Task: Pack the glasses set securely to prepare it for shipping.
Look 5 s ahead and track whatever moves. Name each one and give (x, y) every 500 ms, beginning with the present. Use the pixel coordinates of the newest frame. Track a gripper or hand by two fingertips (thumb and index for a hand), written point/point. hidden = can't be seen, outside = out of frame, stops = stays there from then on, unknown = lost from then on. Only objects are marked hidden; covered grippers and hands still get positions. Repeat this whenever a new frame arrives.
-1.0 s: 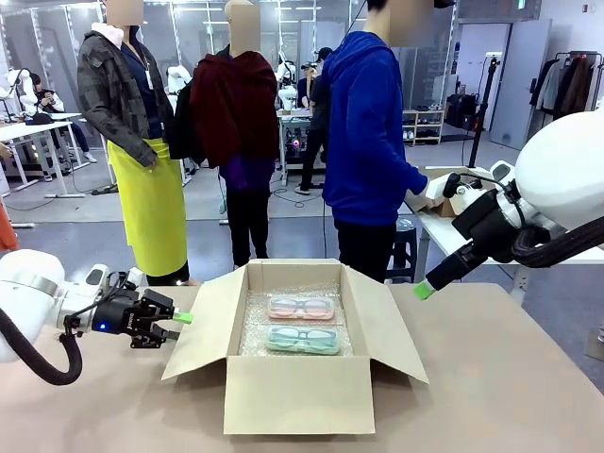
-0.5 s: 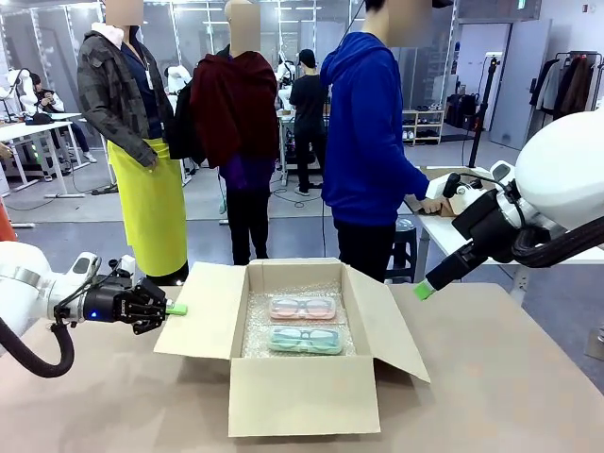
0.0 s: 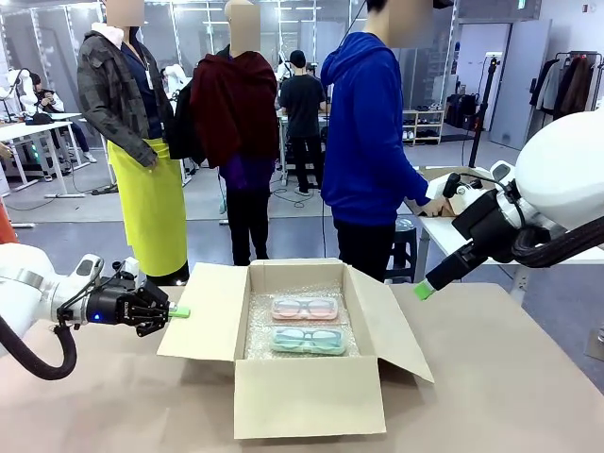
cardboard box with glasses cases: (301, 343) (300, 343) (248, 345) (166, 344) (134, 340) (119, 337) stops
cardboard box with only bubble wrap: (449, 191) (449, 191) (449, 191) (449, 191) (451, 190) (452, 188) (444, 181) (425, 163) (363, 153) (363, 143) (382, 167)
hand on the left: (447, 205)/(442, 214) (449, 205)/(443, 214) (450, 205)/(444, 214) (449, 205)/(444, 214) (444, 202)/(438, 211) (436, 197)/(432, 206) (422, 182)/(415, 193) (380, 166)/(374, 180) (310, 156)/(303, 174) (317, 141)/(312, 161) (314, 160)/(299, 181)
hand on the right: outside outside outside outside outside outside outside (396, 150)/(400, 157) (403, 151)/(401, 162) (419, 133)/(412, 154) (429, 150)/(438, 161)
robot's left gripper: (189, 315)/(189, 316) (189, 315)/(189, 316) (147, 316)/(147, 316) (55, 314)/(55, 314) outside outside outside outside outside (51, 250)/(60, 238) (103, 281)/(101, 257)

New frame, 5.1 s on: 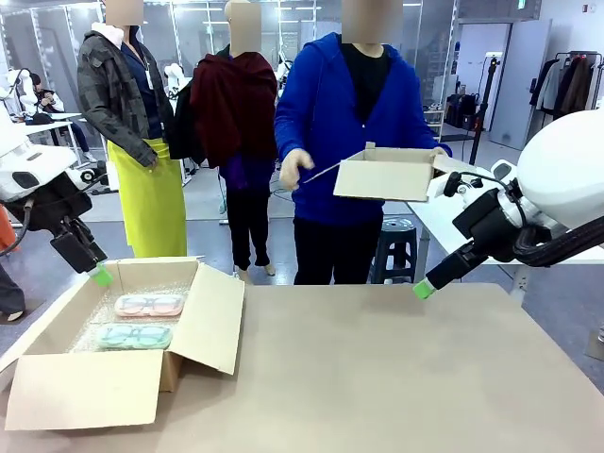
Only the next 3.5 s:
cardboard box with only bubble wrap: (387, 174) (363, 215) (306, 286) (298, 316) (296, 330) (295, 336) stops
hand on the left: (312, 165)/(295, 187) (314, 176)/(301, 189) (266, 225)/(253, 223) (252, 246)/(238, 246) (245, 258)/(232, 262) (242, 262)/(231, 266) outside (332, 258)/(324, 265)
hand on the right: (431, 156)/(444, 163) (389, 189)/(401, 193) (345, 225)/(360, 225) (347, 245)/(359, 249) (349, 256)/(360, 266) (395, 254)/(395, 265) (372, 242)/(373, 249) (368, 230)/(371, 235)

